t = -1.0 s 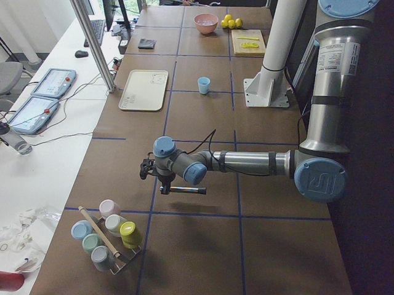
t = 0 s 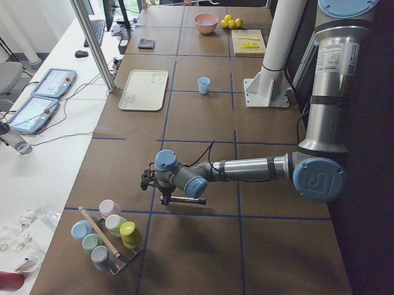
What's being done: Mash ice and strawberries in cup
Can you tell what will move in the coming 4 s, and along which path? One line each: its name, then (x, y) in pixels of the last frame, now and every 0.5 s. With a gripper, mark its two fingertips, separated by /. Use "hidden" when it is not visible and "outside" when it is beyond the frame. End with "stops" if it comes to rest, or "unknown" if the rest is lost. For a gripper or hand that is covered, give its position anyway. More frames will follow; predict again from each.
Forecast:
robot's left gripper: (168, 202)/(169, 197) (167, 207)/(170, 192) (163, 203)/(167, 185) (157, 203)/(163, 185) (160, 211)/(168, 190) (166, 216)/(173, 194) stops

